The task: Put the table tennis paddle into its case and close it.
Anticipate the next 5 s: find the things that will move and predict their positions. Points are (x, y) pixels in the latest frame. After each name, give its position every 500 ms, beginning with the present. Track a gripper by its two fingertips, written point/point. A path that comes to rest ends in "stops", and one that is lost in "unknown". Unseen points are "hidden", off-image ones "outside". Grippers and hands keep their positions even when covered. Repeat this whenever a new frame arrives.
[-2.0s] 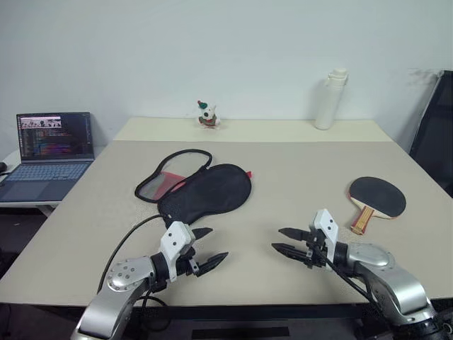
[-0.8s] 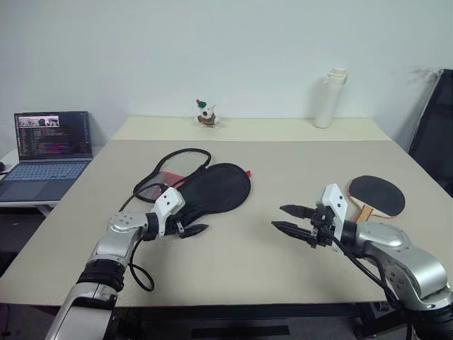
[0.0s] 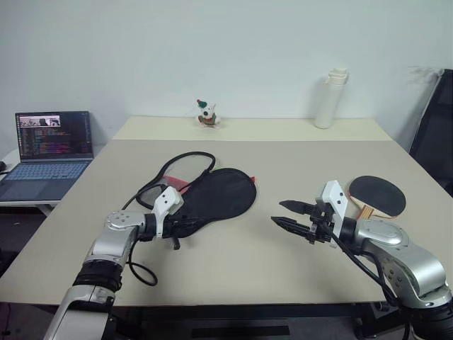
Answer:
black and red paddle case: (197, 191) (197, 191) (197, 191) (197, 191) (197, 191) (211, 184) (234, 180) (240, 183) stops
left gripper: (200, 220)/(201, 223) (253, 205)/(255, 207) (226, 210)/(234, 221) (198, 215)/(213, 234) (205, 227)/(208, 231) (222, 212)/(224, 215) (250, 205)/(252, 208) (235, 200)/(242, 210) (197, 188)/(213, 208) (184, 184)/(201, 202) (187, 183)/(204, 201)
right gripper: (279, 203)/(270, 217) (285, 205)/(276, 219) (288, 207)/(279, 221) (289, 209)/(281, 224) (290, 210)/(281, 224) (290, 210)/(281, 225) (291, 210)/(282, 224) (289, 205)/(276, 218) (283, 199)/(264, 208) (262, 201)/(247, 210) (242, 209)/(239, 211)

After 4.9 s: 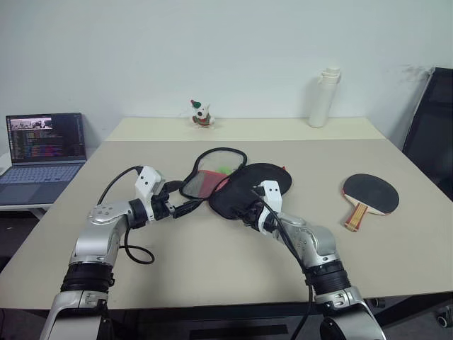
black and red paddle case: (236, 183) (246, 187) (254, 198) (259, 196) stops
table tennis paddle: (369, 198) (369, 198) (369, 198) (369, 198) (369, 198) (369, 198) (369, 198) (369, 198) (370, 195) (366, 190) (358, 204)
left gripper: (186, 183)/(203, 200) (194, 185)/(210, 205) (201, 188)/(217, 209) (209, 191)/(223, 213) (217, 190)/(229, 215) (226, 189)/(236, 216) (234, 184)/(243, 213) (236, 183)/(245, 211) (236, 183)/(244, 210) (236, 184)/(244, 212) (238, 188)/(246, 216)
right gripper: (238, 209)/(235, 212) (268, 206)/(266, 209) (286, 217)/(285, 220) (301, 211)/(300, 214) (319, 198)/(316, 204) (341, 185)/(335, 196) (362, 184)/(344, 199) (368, 199)/(345, 208) (367, 204)/(352, 209) (369, 204)/(358, 207) (371, 223)/(361, 227)

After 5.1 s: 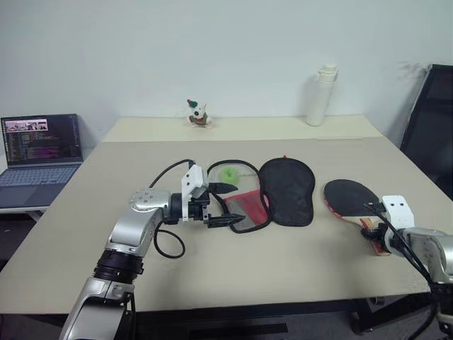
table tennis paddle: (356, 208) (354, 210) (351, 207) (345, 198) (309, 187) (289, 183) (285, 184) (285, 184) (285, 184) (286, 183) (288, 183)
left gripper: (239, 188)/(246, 217) (239, 189)/(246, 218) (239, 191)/(246, 220) (239, 192)/(246, 221) (238, 193)/(246, 223) (238, 194)/(246, 224) (238, 194)/(246, 224) (236, 195)/(243, 225) (217, 197)/(228, 223) (223, 191)/(229, 205) (229, 184)/(231, 187)
right gripper: (371, 228)/(362, 232) (369, 229)/(359, 233) (364, 224)/(355, 229) (355, 212)/(346, 216) (317, 201)/(308, 204) (295, 197)/(286, 200) (290, 196)/(280, 200) (289, 180)/(273, 198) (291, 170)/(273, 186) (299, 182)/(280, 195) (306, 193)/(288, 204)

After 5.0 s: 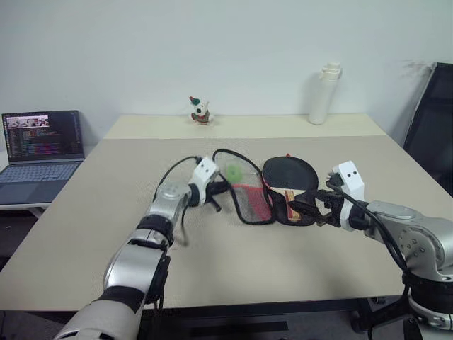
black and red paddle case: (268, 189) (279, 186) (287, 187) (287, 187) (287, 187) (283, 187) (280, 186) (264, 195) (242, 219) (243, 240) (246, 246)
table tennis paddle: (288, 183) (287, 183) (285, 183) (285, 183) (285, 183) (282, 182) (279, 182) (263, 191) (240, 213) (243, 232) (245, 235)
green ring zipper charm: (233, 174) (230, 175) (230, 175) (230, 175) (230, 175) (227, 175) (224, 176) (219, 177) (212, 181) (212, 192) (212, 194)
left gripper: (229, 184)/(231, 187) (257, 169)/(259, 172) (283, 170)/(285, 173) (234, 169)/(235, 171) (223, 169)/(224, 171) (220, 175)/(221, 177) (218, 181)/(219, 183) (212, 203)/(212, 205) (212, 221)/(212, 223) (212, 227)/(212, 229) (208, 230)/(208, 232)
right gripper: (306, 193)/(288, 204) (320, 193)/(298, 203) (331, 193)/(308, 202) (322, 171)/(303, 183) (302, 183)/(294, 195) (295, 189)/(290, 196) (289, 194)/(286, 198) (269, 206)/(267, 210) (251, 228)/(249, 232) (254, 247)/(252, 251) (257, 252)/(255, 256)

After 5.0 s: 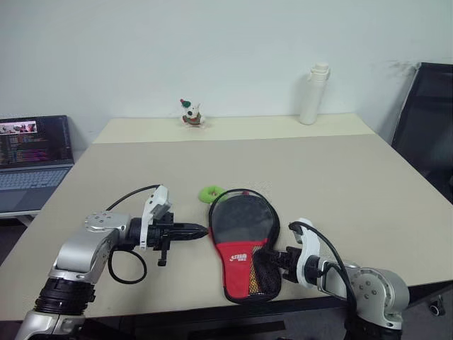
left gripper: (208, 230)/(208, 232) (206, 232)/(206, 234) (200, 203)/(201, 205) (201, 195)/(206, 202) (209, 188)/(219, 201) (212, 190)/(220, 200) (214, 195)/(217, 199) (221, 190)/(222, 193) (233, 183)/(235, 186) (252, 184)/(254, 187) (265, 188)/(268, 192)
right gripper: (257, 252)/(255, 256) (299, 250)/(281, 259) (253, 203)/(239, 216) (247, 214)/(236, 225) (245, 222)/(237, 232) (243, 224)/(237, 231) (240, 221)/(236, 227) (240, 226)/(237, 231) (239, 234)/(235, 239) (241, 238)/(237, 243) (246, 242)/(242, 247)

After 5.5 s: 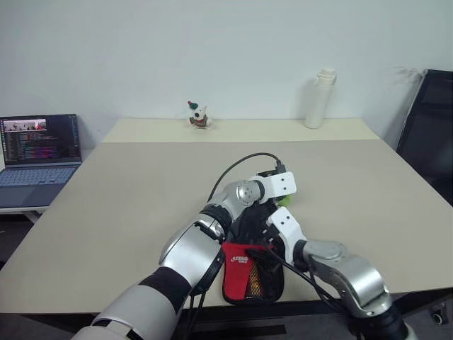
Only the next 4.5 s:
green ring zipper charm: (282, 198) (278, 194) (277, 192) (276, 192) (278, 194) (291, 205) (304, 222) (313, 269) (300, 325) (286, 329)
left gripper: (278, 193)/(281, 198) (246, 171)/(256, 181) (241, 187)/(249, 202) (247, 203)/(255, 217) (252, 207)/(261, 222) (259, 210)/(267, 225) (265, 212)/(273, 227) (270, 214)/(279, 229) stops
right gripper: (250, 246)/(246, 251) (280, 216)/(265, 228) (294, 188)/(276, 201) (288, 190)/(282, 201) (284, 195)/(281, 199) (298, 207)/(296, 211) (311, 225)/(309, 228) (320, 275)/(317, 281) (308, 329)/(305, 330) (297, 318)/(302, 339)

